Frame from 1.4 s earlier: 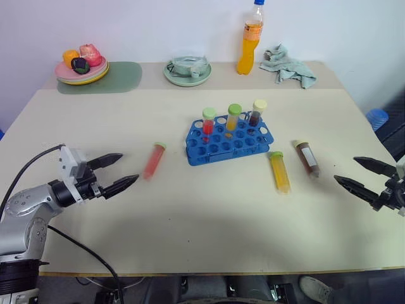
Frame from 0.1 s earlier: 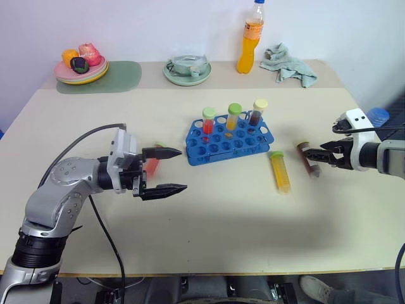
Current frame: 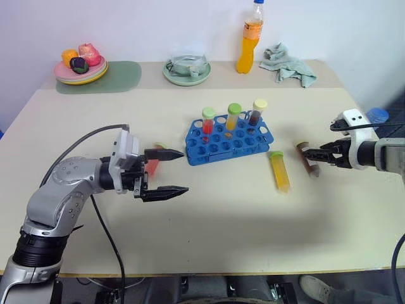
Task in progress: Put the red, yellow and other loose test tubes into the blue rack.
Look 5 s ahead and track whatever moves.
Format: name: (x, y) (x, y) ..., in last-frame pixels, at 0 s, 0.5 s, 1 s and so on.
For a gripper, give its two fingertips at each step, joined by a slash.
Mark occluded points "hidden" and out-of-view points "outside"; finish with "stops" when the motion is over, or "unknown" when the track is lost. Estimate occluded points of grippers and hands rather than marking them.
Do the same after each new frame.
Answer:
brown test tube with cream cap: (308, 159) (309, 158) (311, 157) (301, 154) (284, 139) (267, 124) (259, 118) (257, 118) (256, 121) (255, 126) (254, 130)
yellow test tube with green cap: (280, 172) (279, 171) (278, 171) (276, 170) (275, 170) (273, 170) (271, 169) stops
red test tube with light green cap: (154, 161) (153, 161) (152, 161) (151, 162) (150, 162) (149, 163) (146, 164) stops
left gripper: (185, 155)/(189, 189) (185, 160)/(189, 193) (186, 165)/(190, 198) (183, 164)/(187, 196) (174, 161)/(181, 189) (165, 157)/(174, 183) (161, 155)/(171, 180) stops
right gripper: (318, 148)/(302, 153) (312, 148)/(300, 153) (307, 149)/(298, 154) (297, 146)/(288, 152) (285, 130)/(274, 134) (274, 114)/(259, 116) (267, 107)/(251, 109) (266, 107)/(250, 109) (265, 108)/(247, 112) (262, 111)/(242, 117) (261, 115)/(237, 128)

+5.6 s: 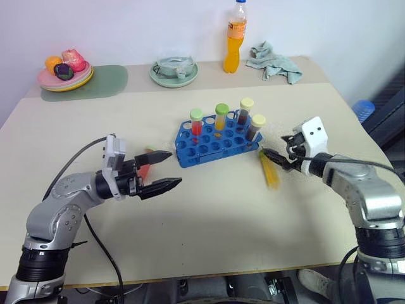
yellow test tube with green cap: (269, 169) (270, 168) (267, 168) (244, 150) (237, 118) (235, 118) (232, 122) (227, 123) (224, 125) (225, 131) (227, 136)
left gripper: (173, 153)/(182, 179) (175, 153)/(185, 179) (174, 153)/(185, 179) (167, 146)/(182, 168) (166, 143)/(184, 165) (163, 152)/(180, 174) (159, 155)/(176, 178) (159, 156)/(175, 179) (159, 158)/(175, 181) (159, 154)/(175, 178) (161, 151)/(177, 171)
right gripper: (281, 137)/(261, 149) (277, 158)/(259, 165) (266, 156)/(253, 165) (244, 139)/(232, 147) (244, 102)/(225, 107) (243, 104)/(226, 106) (241, 109)/(224, 112) (235, 111)/(218, 113) (231, 114)/(215, 116) (232, 115)/(213, 120) (243, 117)/(220, 133)

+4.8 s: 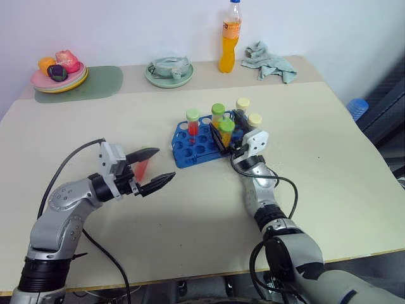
brown test tube with cream cap: (250, 130) (254, 130) (261, 131) (265, 131) (266, 132) (261, 131) (267, 132) stops
yellow test tube with green cap: (225, 136) (229, 136) (236, 137) (240, 137) (241, 136) (236, 136) (242, 137) stops
red test tube with light green cap: (140, 166) (144, 164) (150, 162) (153, 161) (153, 160) (153, 166) (193, 135) (219, 132) (223, 132) (221, 134) (216, 140)
left gripper: (160, 149)/(176, 173) (162, 152)/(179, 168) (155, 151)/(177, 163) (163, 144)/(167, 148) (163, 145)/(169, 155) (161, 151)/(165, 156) (195, 118)/(203, 125) (222, 118)/(230, 125) (225, 119)/(234, 126) (221, 121)/(234, 133) (216, 119)/(230, 137)
right gripper: (234, 110)/(209, 123) (256, 127)/(237, 147) (278, 143)/(266, 172) (278, 141)/(270, 175) (267, 135)/(258, 168) (269, 136)/(259, 170) (272, 134)/(257, 164) (277, 136)/(258, 165) (280, 136)/(260, 163) stops

